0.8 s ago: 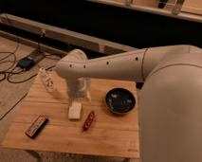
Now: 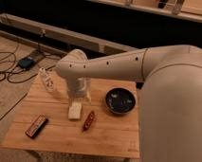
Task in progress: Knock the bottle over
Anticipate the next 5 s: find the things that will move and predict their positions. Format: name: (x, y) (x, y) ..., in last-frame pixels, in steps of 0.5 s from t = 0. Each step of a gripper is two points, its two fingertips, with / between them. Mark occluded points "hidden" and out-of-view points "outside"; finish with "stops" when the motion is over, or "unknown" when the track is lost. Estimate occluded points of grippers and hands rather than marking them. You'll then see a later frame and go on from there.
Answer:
robot's right gripper: (71, 107)/(90, 105) (71, 107)/(90, 105) (71, 107)/(90, 105) (70, 107)/(90, 104) (58, 96)/(77, 91) (47, 89)/(64, 81) (38, 85)/(54, 76) (32, 83)/(47, 74) (29, 82)/(43, 72) (23, 89)/(39, 79) (20, 91)/(36, 82)

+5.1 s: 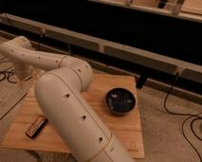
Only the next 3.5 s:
robot's right gripper: (20, 91)/(36, 81) (23, 84)/(38, 74) (26, 79)/(40, 69) (29, 78)/(43, 68) (35, 87)/(49, 76) (34, 95)/(49, 83) stops

